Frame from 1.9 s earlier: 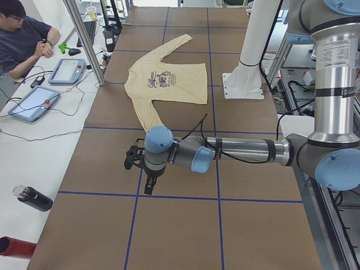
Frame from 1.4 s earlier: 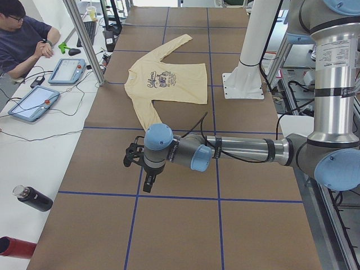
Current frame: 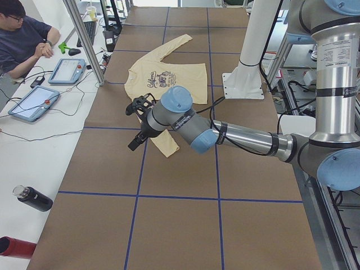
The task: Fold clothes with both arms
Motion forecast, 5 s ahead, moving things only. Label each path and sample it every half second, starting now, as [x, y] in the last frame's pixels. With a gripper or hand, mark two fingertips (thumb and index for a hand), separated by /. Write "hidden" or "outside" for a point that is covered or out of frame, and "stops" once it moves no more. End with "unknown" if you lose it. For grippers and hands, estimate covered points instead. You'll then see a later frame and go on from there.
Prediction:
robot's left gripper: [132, 148]/[146, 135] [125, 139]/[141, 127] [126, 135]/[141, 123] [125, 135]/[141, 123] [125, 135]/[141, 123] [125, 135]/[141, 123] [125, 136]/[141, 124] stops
robot's right gripper: outside [170, 2]/outside [178, 21]/[177, 17] [187, 31]/[186, 26] [189, 37]/[187, 32] [190, 39]/[188, 35] [190, 41]/[188, 36] [189, 40]/[188, 38] [188, 39]/[188, 39] [181, 36]/[181, 36] [162, 43]/[162, 42]

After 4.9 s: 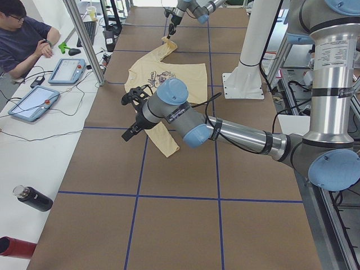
robot's left gripper: [125, 138]/[141, 126] [125, 140]/[141, 127] [125, 140]/[141, 128] [125, 140]/[141, 128] [126, 141]/[141, 128] [130, 144]/[144, 132] [141, 145]/[152, 132] [156, 146]/[162, 132] [162, 153]/[166, 141] [162, 155]/[164, 146] [162, 156]/[164, 148]
robot's right gripper: [166, 40]/[166, 40] [154, 52]/[154, 52] [146, 71]/[146, 71] [149, 86]/[149, 84] [149, 88]/[150, 80] [149, 70]/[151, 62] [162, 40]/[161, 33] [172, 22]/[169, 15] [177, 17]/[174, 12] stops

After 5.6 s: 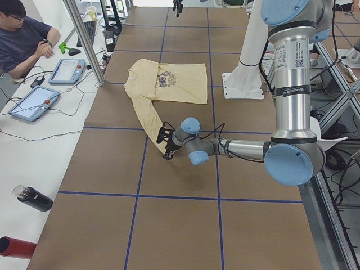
yellow long-sleeve shirt: [163, 91] [163, 91] [163, 91] [163, 90] [163, 88] [163, 86] [164, 84] stops
human hand on the left: [47, 42]/[51, 47] [47, 42]/[51, 47] [47, 42]/[51, 47] [47, 42]/[51, 47] [47, 42]/[51, 47] [46, 41]/[51, 47] [46, 41]/[50, 46] [44, 40]/[47, 45] stops
robot's left gripper: [165, 157]/[167, 149] [167, 157]/[169, 149] [168, 153]/[168, 152] [170, 135]/[170, 135] [160, 102]/[161, 101] [151, 78]/[151, 77] [144, 63]/[144, 62] [146, 57]/[146, 57] [152, 52]/[151, 51] [157, 50]/[153, 42] [163, 65]/[164, 56]
robot's right gripper: [177, 17]/[174, 12] [177, 17]/[174, 12] [177, 17]/[174, 12] [177, 17]/[174, 12] [177, 18]/[174, 12] [177, 18]/[174, 12] [176, 18]/[173, 12] [175, 18]/[173, 12] [175, 18]/[172, 12] [175, 19]/[172, 13] [173, 32]/[172, 27]

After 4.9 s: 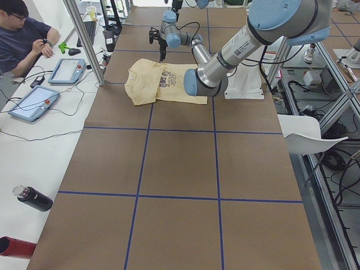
robot's left gripper: [161, 62]/[161, 52] [172, 84]/[175, 73] [184, 100]/[187, 88] [205, 105]/[205, 93] [207, 104]/[207, 97] [203, 105]/[203, 99] [203, 103]/[203, 98] stops
robot's right gripper: [173, 27]/[171, 22] [182, 47]/[181, 41] [196, 57]/[196, 51] stops

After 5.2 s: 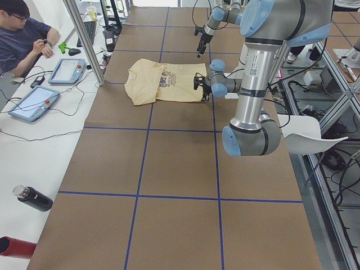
yellow long-sleeve shirt: [165, 83] [165, 82] [165, 82] [165, 82] [165, 82] [165, 82] [165, 82] [165, 81] [168, 80] [173, 81] [179, 82]
robot's left gripper: [202, 100]/[202, 100] [203, 99]/[203, 98] [203, 98]/[203, 97] [203, 98]/[203, 98] [203, 98]/[203, 97] [203, 97]/[203, 97] [203, 97]/[203, 97] [203, 95]/[203, 95] [212, 79]/[212, 79] [222, 69]/[222, 68] [208, 79]/[208, 79]
robot's right gripper: [198, 58]/[197, 52] [200, 65]/[199, 59] [200, 68]/[200, 63] [200, 67]/[200, 64] [201, 68]/[201, 64] [202, 68]/[202, 64] [202, 68]/[202, 64] [202, 64]/[202, 64] [209, 51]/[209, 51] [223, 40]/[223, 40] [204, 50]/[204, 50]

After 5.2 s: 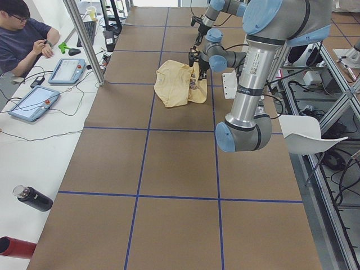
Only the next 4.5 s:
robot's left gripper: [201, 80]/[201, 80] [182, 79]/[182, 79] [169, 84]/[169, 84] [161, 93]/[161, 93] [160, 93]/[160, 88] [168, 90]/[171, 79] [186, 98]/[188, 87] [191, 103]/[192, 93] [191, 102]/[192, 95] [191, 98]/[191, 98]
robot's right gripper: [196, 50]/[196, 50] [179, 48]/[179, 48] [170, 53]/[170, 53] [165, 56]/[165, 56] [162, 57]/[163, 55] [163, 52]/[163, 46] [166, 49]/[166, 43] stops

